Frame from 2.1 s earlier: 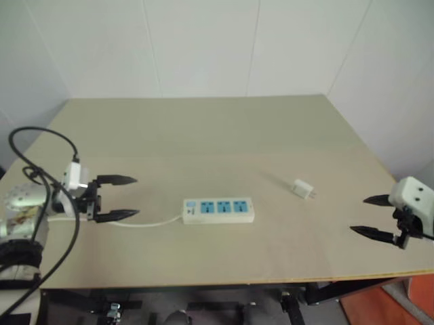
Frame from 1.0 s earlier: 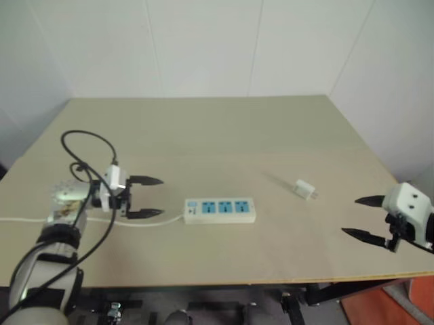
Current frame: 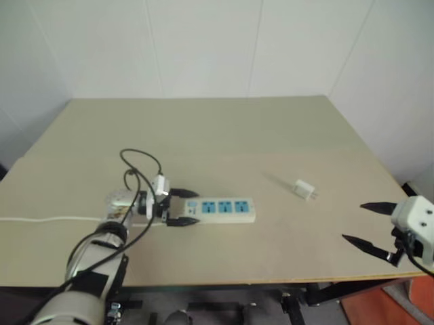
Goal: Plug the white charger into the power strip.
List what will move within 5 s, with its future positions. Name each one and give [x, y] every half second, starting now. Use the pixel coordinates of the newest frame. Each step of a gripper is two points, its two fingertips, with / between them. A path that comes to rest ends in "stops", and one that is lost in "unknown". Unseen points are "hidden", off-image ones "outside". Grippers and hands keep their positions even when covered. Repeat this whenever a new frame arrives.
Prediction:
white power strip: [219, 211] [219, 210] [219, 210] [220, 212] [224, 220] [226, 221] [226, 220] [224, 220] stops
white charger: [304, 189] [304, 189] [304, 189] [304, 189] [304, 189] [306, 190] [305, 190] [304, 189] [302, 188] [303, 185] [270, 181]
left gripper: [199, 195]/[200, 221] [199, 197]/[201, 221] [199, 198]/[202, 220] [200, 200]/[203, 222] [205, 205]/[205, 229] [207, 206]/[206, 230] [206, 206]/[206, 230] [205, 207]/[205, 230] stops
right gripper: [359, 206]/[341, 235] [358, 205]/[340, 234] [356, 204]/[338, 233] [352, 197]/[334, 225] [334, 178]/[318, 203] [300, 168]/[288, 186] [300, 174]/[291, 185] [300, 180]/[290, 190] [299, 182]/[290, 192] [299, 180]/[292, 187] [267, 174]/[261, 182]

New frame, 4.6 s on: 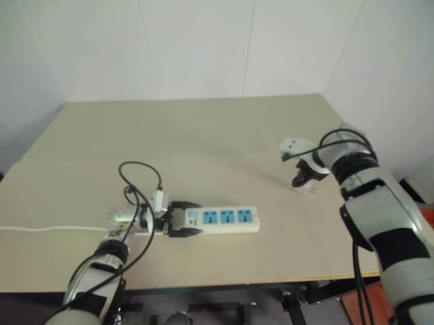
white charger: [304, 184] [261, 180] [218, 177] [210, 201] [207, 207] [206, 210] [208, 212] [209, 213] [205, 213] stops
right gripper: [299, 179]/[292, 186] [259, 173]/[254, 181] [220, 167]/[215, 175] [212, 191]/[206, 200] [209, 197]/[204, 207] [208, 200]/[203, 210] [210, 202]/[205, 212] [211, 203]/[207, 214] [208, 203]/[203, 215] [206, 203]/[202, 215] [206, 202]/[204, 223]

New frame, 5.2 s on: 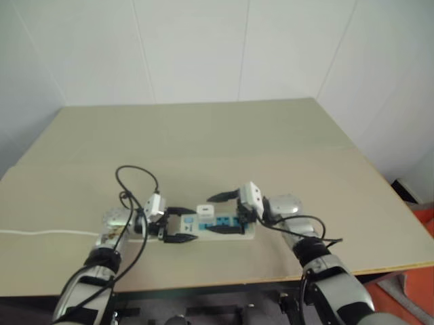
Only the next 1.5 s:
left gripper: [198, 213]/[199, 237] [198, 200]/[197, 229] [123, 208]/[119, 242] [121, 205]/[117, 240]
right gripper: [206, 200]/[205, 228] [221, 204]/[222, 232] [321, 188]/[322, 220] [330, 199]/[331, 233]

